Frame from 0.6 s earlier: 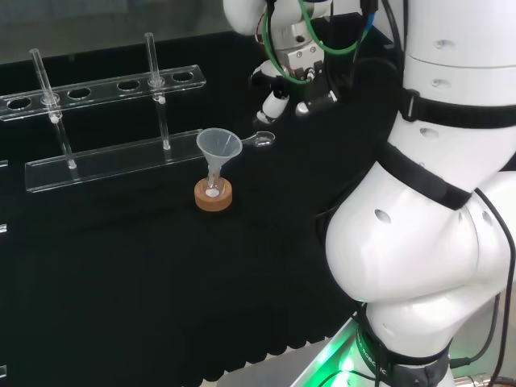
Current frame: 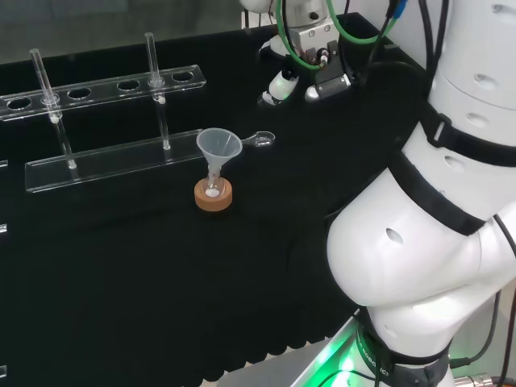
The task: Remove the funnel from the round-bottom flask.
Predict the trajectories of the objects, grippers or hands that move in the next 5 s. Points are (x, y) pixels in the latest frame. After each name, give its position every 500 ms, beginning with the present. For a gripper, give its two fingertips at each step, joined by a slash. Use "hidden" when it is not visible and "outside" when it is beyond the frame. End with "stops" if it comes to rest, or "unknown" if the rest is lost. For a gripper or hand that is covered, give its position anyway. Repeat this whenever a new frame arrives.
translucent plastic funnel: (218, 151) (218, 151) (218, 151) (218, 151) (218, 151) (218, 151) (218, 151) (218, 151) (218, 151) (215, 146) (213, 130)
robot gripper: (263, 103)/(262, 55) (240, 120)/(241, 66) (216, 137)/(220, 78) (206, 148)/(210, 88) (204, 155)/(207, 98) (202, 162)/(204, 107) (199, 169)/(201, 115) (204, 173)/(200, 119) (206, 174)/(200, 122) (201, 163)/(203, 126) (199, 148)/(202, 113)

